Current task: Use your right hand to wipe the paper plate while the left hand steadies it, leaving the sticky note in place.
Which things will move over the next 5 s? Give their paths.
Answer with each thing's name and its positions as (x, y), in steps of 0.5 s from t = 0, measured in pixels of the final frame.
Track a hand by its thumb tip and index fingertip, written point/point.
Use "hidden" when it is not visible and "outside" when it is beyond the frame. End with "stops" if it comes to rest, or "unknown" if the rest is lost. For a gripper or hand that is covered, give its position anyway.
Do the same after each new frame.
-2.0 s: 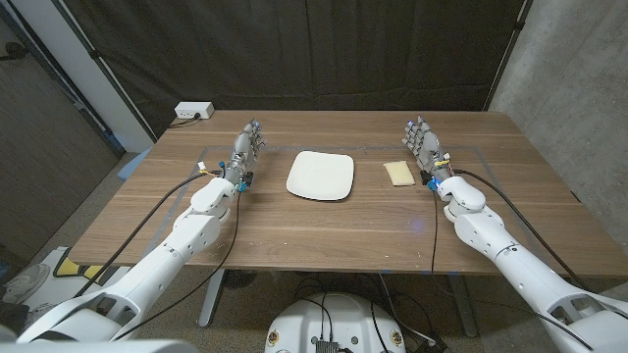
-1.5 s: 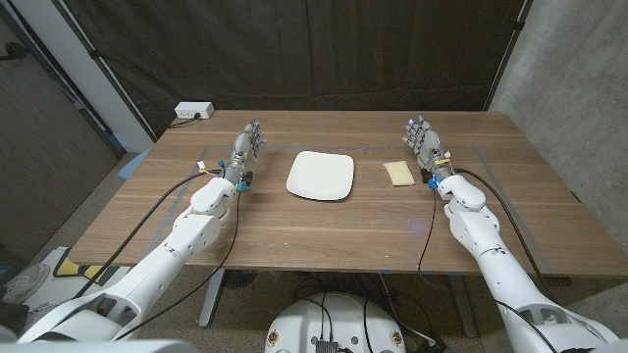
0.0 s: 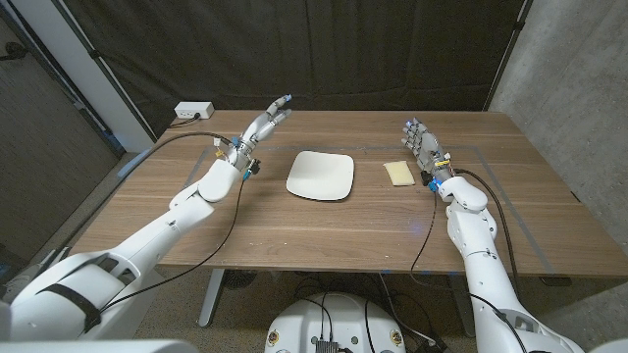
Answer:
left robot hand: (289, 111)/(289, 96) (310, 123)/(313, 101) (315, 135)/(321, 115) (313, 144)/(320, 127) (309, 152)/(317, 139) (307, 160)/(313, 150) (305, 169)/(310, 159) (303, 177)/(306, 168) stops
right robot hand: (408, 125)/(414, 119) (404, 122)/(410, 117) (403, 118)/(408, 113) (402, 116)/(407, 112) (401, 114)/(407, 110) (399, 113)/(404, 109) (396, 113)/(401, 108) (394, 112)/(397, 107) (392, 112)/(396, 106) (391, 112)/(394, 105) (391, 116)/(391, 111)

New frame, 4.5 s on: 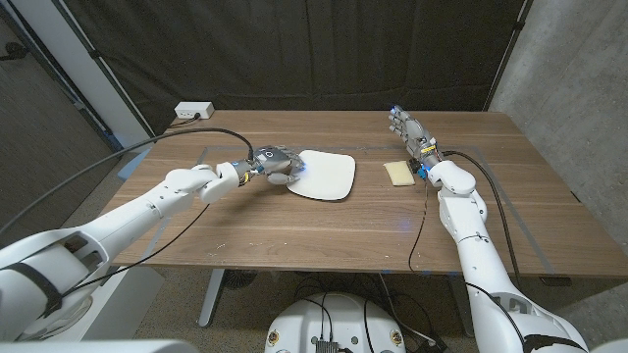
left robot hand: (298, 179)/(302, 169) (301, 179)/(305, 169) (304, 179)/(307, 169) (306, 179)/(309, 169) stops
right robot hand: (391, 112)/(394, 105) (391, 116)/(391, 111) (391, 121)/(388, 116) (390, 126)/(385, 123) (388, 132)/(384, 130) (385, 140)/(384, 139) (384, 148)/(390, 147) (383, 154)/(392, 153) (383, 160)/(393, 159) (386, 166)/(395, 163) (389, 171)/(397, 166)

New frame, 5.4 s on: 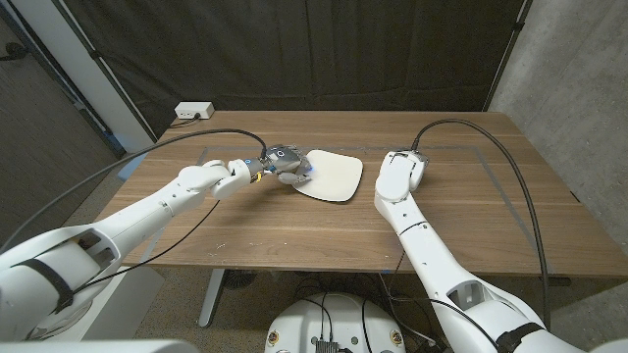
pale yellow cloth: hidden hidden hidden hidden hidden (387, 161) (377, 157) (368, 158) (360, 161) (358, 168) (358, 173)
right robot hand: (391, 173)/(397, 168) (391, 172)/(397, 167) (391, 172)/(396, 167) (389, 168)/(395, 163) (388, 165)/(393, 159) (385, 161)/(390, 155) (376, 158)/(380, 150) (367, 158)/(371, 150) (359, 161)/(363, 154) (356, 168)/(359, 161) (355, 173)/(358, 166)

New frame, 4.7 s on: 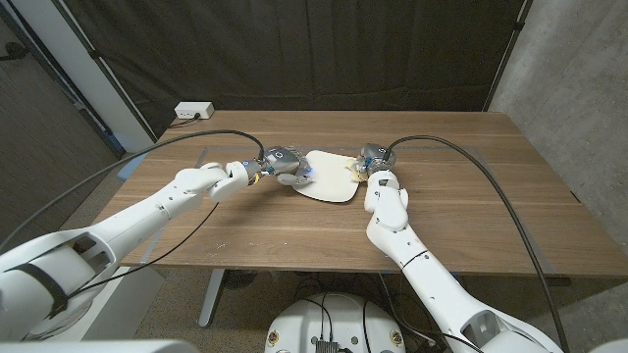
white square paper plate: (328, 176) (327, 177) (327, 177) (327, 179) (324, 180) (319, 178) (312, 174) (313, 174) (315, 175) stops
pale yellow cloth: (358, 171) (358, 175) (358, 180) (358, 186) (355, 190) (349, 185) (341, 176) (327, 171) (323, 164) (332, 169) (340, 174)
right robot hand: (355, 171)/(358, 164) (356, 175)/(358, 168) (356, 179)/(357, 171) (355, 185)/(357, 177) (351, 188)/(353, 180) (344, 183)/(346, 175) (338, 175)/(338, 167) (323, 171)/(322, 162) (319, 164)/(318, 155) (328, 169)/(327, 160) (336, 174)/(336, 165)

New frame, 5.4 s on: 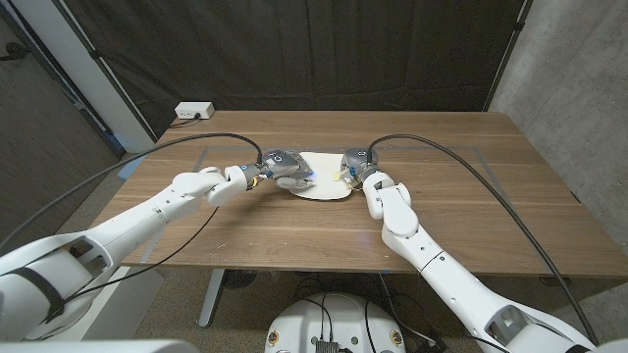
pale yellow cloth: (347, 177) (375, 184) (383, 181) (384, 157) (389, 147) (394, 147) (399, 153) (401, 160) (401, 165) (401, 174) (401, 175)
left robot hand: (312, 183)/(312, 174) (313, 184)/(313, 174) (313, 183)/(313, 174) (314, 184)/(313, 175) (314, 183)/(313, 175) (311, 172)/(317, 166) (311, 155)/(317, 149) (311, 141)/(317, 130) (306, 134)/(312, 125) (302, 131)/(309, 122) (295, 128)/(301, 115)
right robot hand: (343, 177)/(343, 170) (371, 185)/(372, 177) (379, 182)/(380, 175) (380, 158)/(381, 149) (386, 149)/(387, 140) (392, 150)/(394, 141) (397, 155)/(399, 146) (400, 160)/(402, 152) (398, 163)/(404, 153) (392, 160)/(404, 146) (389, 146)/(404, 136)

